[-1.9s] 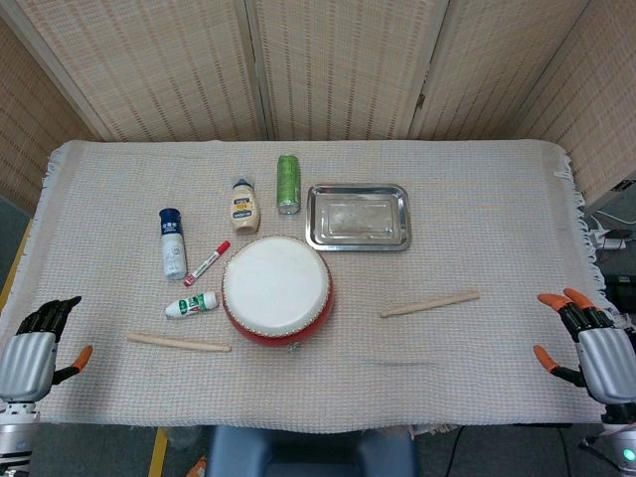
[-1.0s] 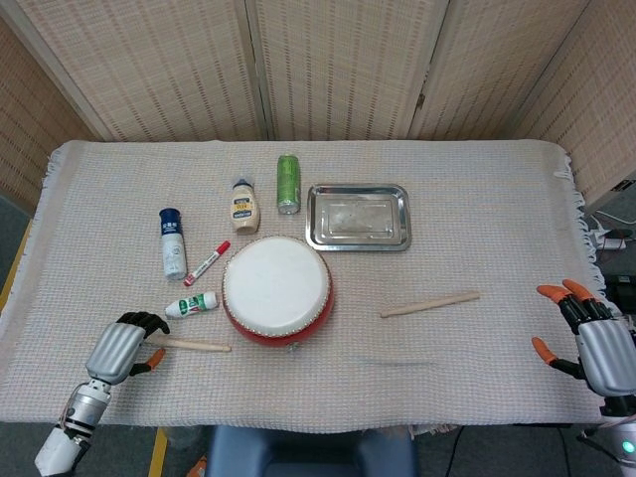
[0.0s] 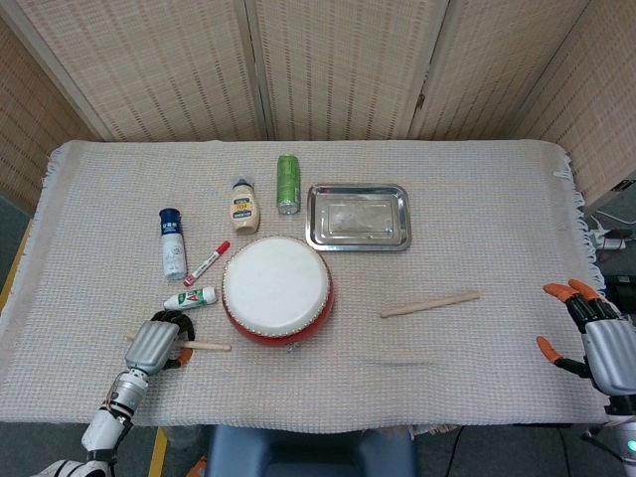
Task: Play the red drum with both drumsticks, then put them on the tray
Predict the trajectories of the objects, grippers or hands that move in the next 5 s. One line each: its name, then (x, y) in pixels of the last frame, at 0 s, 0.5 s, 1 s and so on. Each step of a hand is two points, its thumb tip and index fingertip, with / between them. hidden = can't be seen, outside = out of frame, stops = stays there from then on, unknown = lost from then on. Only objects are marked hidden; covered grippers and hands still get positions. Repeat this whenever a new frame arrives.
wooden drumstick: (178, 343) (177, 344) (168, 319) (146, 318) (143, 330) (141, 337) (141, 343) (141, 347) (139, 357) (139, 364) (141, 367)
left robot hand: (190, 350)/(192, 338) (190, 351)/(191, 339) (172, 326)/(176, 316) (140, 313)/(140, 298) (142, 310)/(150, 292) (150, 317)/(149, 307) (149, 328)/(151, 322) (155, 338)/(155, 331) (163, 348)/(159, 341) (171, 356)/(165, 350) (177, 361)/(168, 355)
right robot hand: (539, 339)/(546, 287) (541, 339)/(548, 287) (534, 339)/(540, 287) (531, 338)/(537, 285) (531, 337)/(537, 284) stops

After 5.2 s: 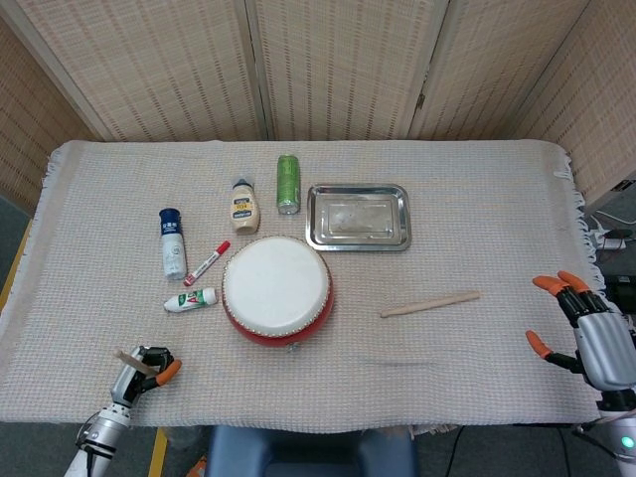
wooden drumstick: (142, 368) (151, 362) (156, 365) (142, 352) (126, 335) (121, 331) (119, 331) (111, 330) stops
wooden drumstick: (430, 304) (430, 304) (430, 304) (430, 304) (430, 304) (430, 304) (429, 305) (417, 297) (418, 282) (426, 278) (427, 284)
left robot hand: (179, 363)/(169, 357) (189, 372)/(173, 364) (181, 362)/(170, 362) (165, 344)/(157, 346) (148, 326)/(142, 328) (142, 322)/(136, 325) (140, 322)/(135, 325) (135, 321)/(129, 324) (136, 322)/(130, 324) stops
right robot hand: (529, 333)/(535, 280) (531, 333)/(538, 280) (531, 333)/(539, 279) (500, 331)/(501, 289) (447, 323)/(440, 299) (417, 318)/(409, 299) (409, 316)/(404, 303) (403, 301)/(399, 287) (421, 274)/(410, 256) (437, 266)/(416, 255) (435, 272)/(408, 266)

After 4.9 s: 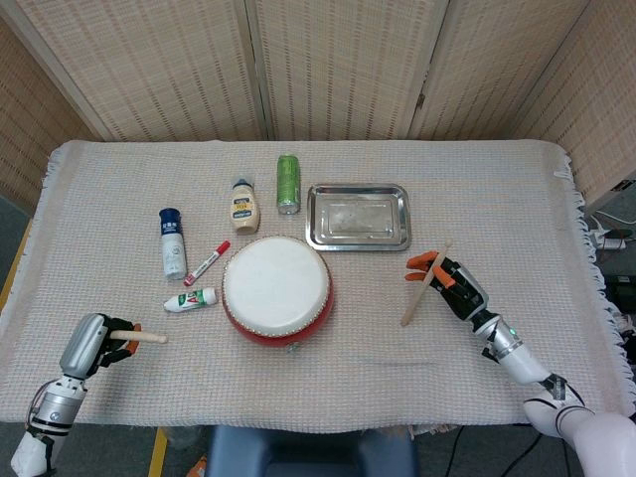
wooden drumstick: (113, 334) (114, 335) (114, 336) (112, 337) (110, 337) (110, 335) (142, 321) (175, 294) (196, 280) (214, 286) (218, 287)
wooden drumstick: (426, 283) (427, 289) (432, 291) (429, 290) (414, 289) (396, 300) (392, 277) (362, 254) (342, 244) (333, 231) (332, 231)
left robot hand: (138, 325)/(132, 328) (138, 327)/(132, 329) (138, 327)/(132, 329) (136, 328)/(130, 330) (135, 328)/(129, 331) (135, 327)/(129, 329) (153, 313)/(147, 313) (174, 288)/(168, 284) (189, 276)/(184, 269) (203, 282)/(198, 275) (207, 283)/(202, 275)
right robot hand: (435, 268)/(408, 263) (432, 287)/(407, 278) (414, 298)/(397, 299) (394, 313)/(392, 309) (383, 313)/(395, 305) (380, 305)/(388, 305) (379, 285)/(386, 284) (355, 261)/(362, 259) (337, 250)/(343, 248) (328, 239)/(335, 236) (327, 239)/(334, 236)

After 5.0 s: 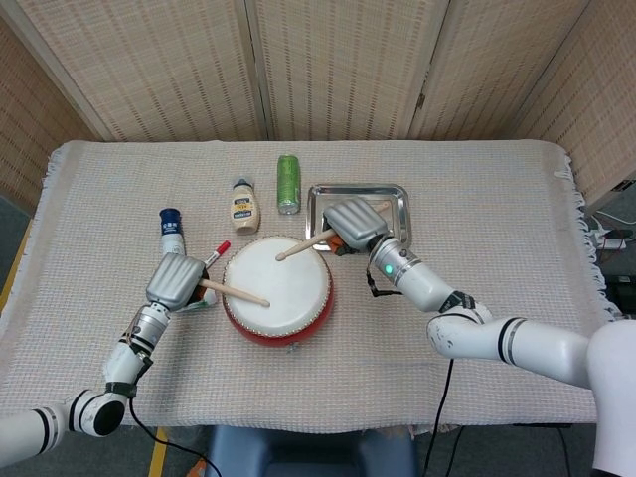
wooden drumstick: (219, 287) (201, 269) (217, 278) (205, 268) (219, 283) (189, 263) (173, 269) (166, 272) (159, 271) (168, 275) (204, 273)
wooden drumstick: (332, 232) (343, 253) (339, 239) (342, 253) (340, 240) (345, 247) (378, 220) (376, 220) (367, 239) stops
left robot hand: (208, 283)/(203, 275) (194, 267)/(188, 259) (206, 276)/(201, 268) (197, 268)/(191, 260) (208, 281)/(203, 273) (182, 262)/(175, 254) (168, 268)/(162, 261) (162, 271)/(155, 264) (155, 271)/(149, 263) (164, 273)/(158, 266) (196, 270)/(191, 262)
right robot hand: (327, 240)/(334, 236) (339, 257)/(345, 255) (335, 247)/(341, 243) (337, 258)/(343, 256) (333, 249)/(340, 246) (340, 252)/(346, 251) (369, 226)/(375, 225) (369, 229)/(373, 224) (364, 239)/(359, 206) (359, 230)/(350, 194) (358, 247)/(341, 206)

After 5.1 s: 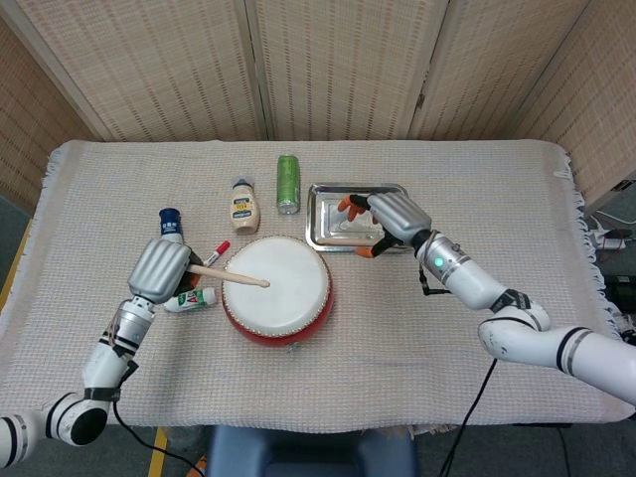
wooden drumstick: (210, 272) (232, 273) (240, 271) (237, 267) (236, 267) (236, 268) (237, 267) (247, 261) (282, 252) (331, 238) (359, 230)
left robot hand: (201, 269)/(196, 261) (219, 269)/(215, 260) (226, 268)/(222, 258) (234, 266)/(229, 258) (237, 267)/(233, 258) (238, 268)/(233, 256) (238, 273)/(236, 241) (231, 274)/(245, 220) (216, 270)/(227, 215) (199, 268)/(206, 212) (187, 268)/(192, 211)
right robot hand: (358, 250)/(340, 208) (325, 280)/(304, 235) (281, 295)/(268, 258) (264, 291)/(256, 264) (253, 279)/(253, 266) (254, 279)/(254, 265) (255, 277)/(255, 263) (263, 272)/(263, 258) (296, 262)/(296, 248) (342, 247)/(341, 233) (368, 237)/(367, 225)

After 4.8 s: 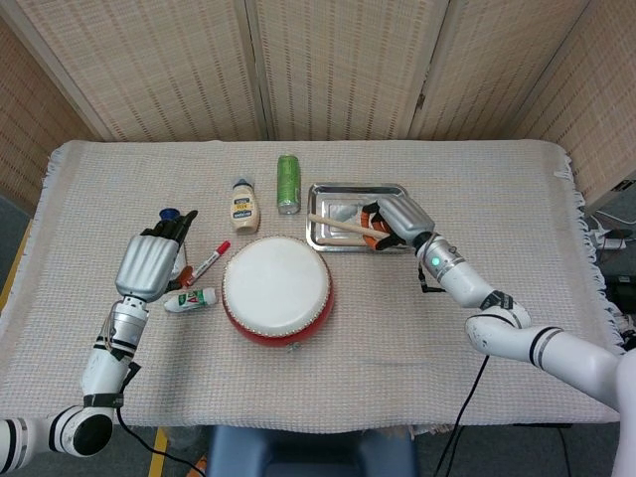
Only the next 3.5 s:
left robot hand: (190, 268)/(196, 212) (183, 267)/(186, 211) (176, 267)/(179, 211) (170, 267)/(172, 211) (163, 267)/(164, 209) (148, 265)/(144, 207) (121, 288)/(112, 231) (98, 314)/(83, 258)
right robot hand: (365, 236)/(365, 224) (373, 238)/(372, 228) (368, 239)/(367, 227) (365, 237)/(358, 205) (360, 234)/(353, 194) (377, 220)/(368, 180) (448, 250)/(445, 195) (516, 307)/(526, 245)

